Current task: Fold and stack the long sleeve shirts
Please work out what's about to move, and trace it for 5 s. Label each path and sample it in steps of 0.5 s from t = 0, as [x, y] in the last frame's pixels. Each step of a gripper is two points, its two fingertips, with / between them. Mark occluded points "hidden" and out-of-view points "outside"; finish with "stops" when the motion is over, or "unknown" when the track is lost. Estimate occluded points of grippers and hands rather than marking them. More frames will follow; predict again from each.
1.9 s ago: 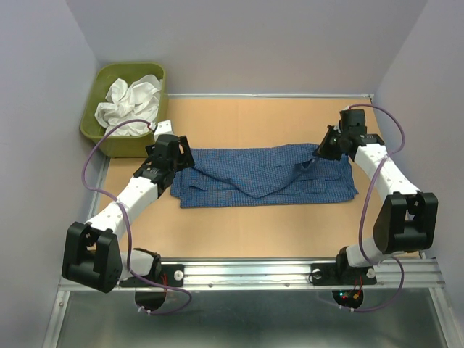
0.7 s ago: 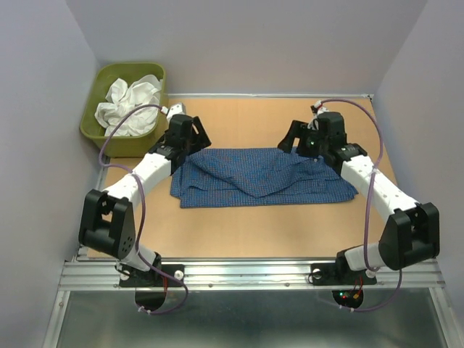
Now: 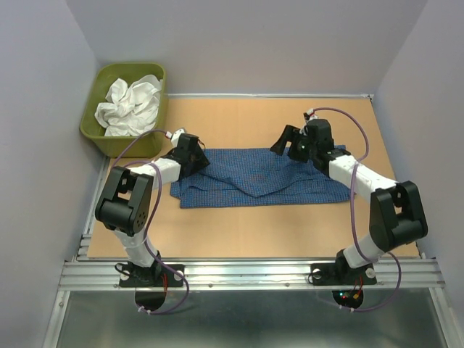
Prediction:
robot's left gripper: [196, 169]/[207, 162] [194, 168]/[204, 161] [192, 168]/[205, 159] [183, 150]/[202, 143] [169, 166]/[189, 162] [167, 165]/[188, 161] [169, 165]/[190, 161] [199, 158]/[215, 153] [206, 164]/[218, 158] [205, 161]/[216, 155] [196, 155]/[211, 145]
robot's right gripper: [271, 148]/[286, 153] [296, 153]/[306, 164] [310, 147]/[322, 157] [318, 159]/[329, 167] [317, 166]/[324, 170] [324, 167]/[324, 167] [315, 163]/[331, 170] [240, 159]/[249, 163] [227, 185]/[235, 189] [241, 194]/[248, 198] [257, 175]/[272, 175]

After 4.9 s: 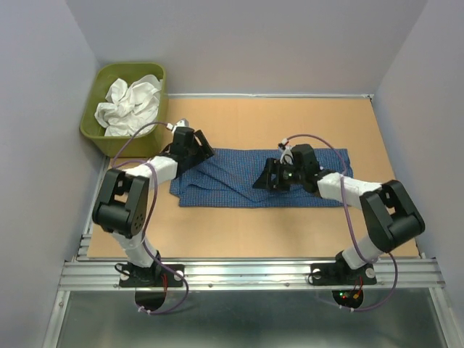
blue checked shirt: [264, 178] [266, 181] [267, 184] [262, 188] [253, 186] [251, 183] [251, 183] [251, 179] [248, 169] [246, 165] [246, 165]
robot's left gripper: [200, 160]/[214, 152] [204, 172]/[220, 161] [209, 171]/[227, 163] [220, 141]/[238, 136] [232, 125]/[250, 122] [215, 108]/[235, 104] [236, 148]/[257, 146] [233, 162]/[253, 159] [231, 141]/[250, 137] [223, 134]/[243, 129] [218, 187]/[239, 184]
robot's right gripper: [253, 186]/[265, 188] [281, 165]/[299, 163] [282, 179]/[300, 179] [260, 211]/[277, 209] [242, 210]/[258, 205] [245, 199]/[262, 194] [257, 214]/[271, 209] [258, 219]/[273, 214] [249, 204]/[265, 199] [252, 198]/[268, 194] [272, 216]/[283, 213]

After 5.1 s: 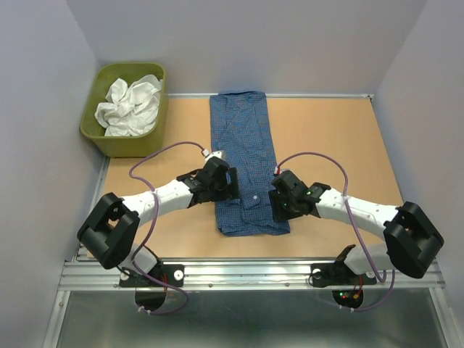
blue checked shirt: [246, 165] [248, 165] [248, 165] [248, 165] [248, 165] [247, 168] [245, 169] [240, 151] [239, 139] [238, 136] [237, 134]
robot's left gripper: [217, 196]/[238, 194] [220, 197]/[240, 194] [214, 200]/[235, 196] [217, 216]/[235, 213] [224, 222]/[237, 220] [224, 230]/[224, 230] [219, 232]/[219, 232] [214, 185]/[214, 185] [216, 151]/[216, 151] [213, 144]/[213, 144] [213, 139]/[213, 139]
robot's right gripper: [274, 217]/[286, 215] [285, 218]/[296, 216] [281, 211]/[296, 210] [285, 218]/[297, 220] [283, 218]/[292, 220] [283, 223]/[283, 223] [285, 224]/[285, 224] [271, 174]/[271, 174] [270, 153]/[270, 153] [266, 142]/[266, 142] [260, 138]/[261, 139]

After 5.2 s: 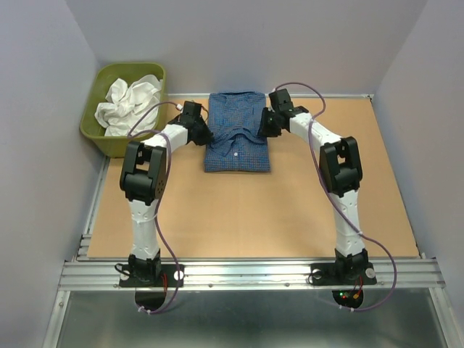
blue checked shirt: [237, 133] [237, 133] [237, 133] [237, 133] [237, 133] [237, 133] [237, 133] [237, 133] [237, 133] [239, 145] [243, 163]
robot's left gripper: [211, 140]/[213, 139] [195, 121]/[212, 111] [203, 138]/[219, 134] [218, 131]/[230, 128] [201, 122]/[219, 117] [208, 134]/[221, 130] [215, 139]/[224, 137] [207, 123]/[220, 119] [196, 136]/[213, 130] [210, 164]/[216, 162] [259, 211]/[267, 205]
robot's right gripper: [258, 134]/[263, 135] [255, 113]/[271, 114] [254, 130]/[267, 130] [245, 139]/[257, 139] [247, 120]/[262, 122] [257, 137]/[274, 141] [268, 161]/[284, 165] [268, 163]/[284, 167] [266, 168]/[282, 173] [263, 173]/[278, 180] [281, 161]/[296, 169]

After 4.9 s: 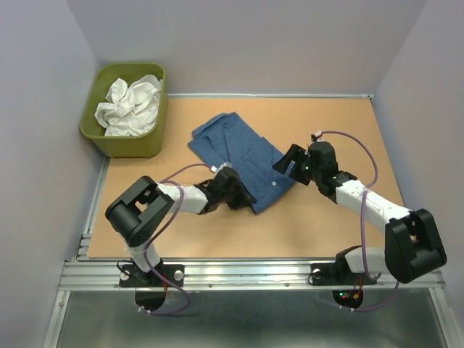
blue checked shirt: [242, 162] [248, 175] stops
robot's left gripper: [250, 201]/[254, 198] [248, 185]/[263, 177] [242, 179]/[257, 176] [245, 186]/[258, 183] [246, 186]/[258, 182] [245, 187]/[258, 183] [245, 187]/[258, 183] [244, 187]/[256, 183] [244, 187]/[253, 184] stops
robot's right gripper: [274, 165]/[289, 173] [291, 163]/[303, 168] [271, 163]/[283, 161] [278, 170]/[291, 165] [286, 165]/[298, 161] [285, 169]/[295, 165] [280, 169]/[291, 163] [285, 166]/[285, 166] [282, 156]/[282, 156] [279, 160]/[279, 160] [288, 158]/[291, 159]

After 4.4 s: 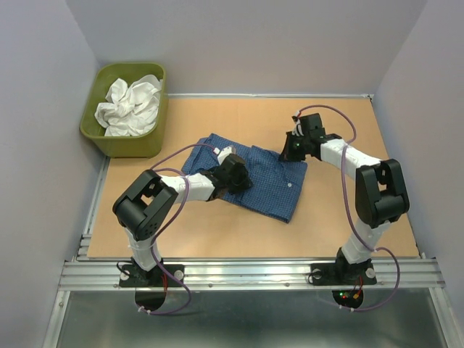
robot's left gripper: [244, 187]/[252, 184] [244, 187]/[250, 185] [244, 187]/[250, 185] [247, 169]/[258, 167] [278, 156]/[284, 155] [282, 159]/[288, 158] [280, 161]/[286, 160] [286, 160]/[287, 160] [280, 164]/[280, 164] [278, 158]/[278, 158] [264, 151]/[264, 151]
robot's right gripper: [278, 159]/[278, 159] [286, 158]/[290, 160] [296, 157]/[300, 158] [293, 159]/[298, 159] [292, 159]/[296, 160] [289, 161]/[294, 162] [291, 162]/[295, 163] [290, 161]/[295, 162] [297, 156]/[300, 157] [295, 169]/[295, 169] [295, 168]/[295, 168]

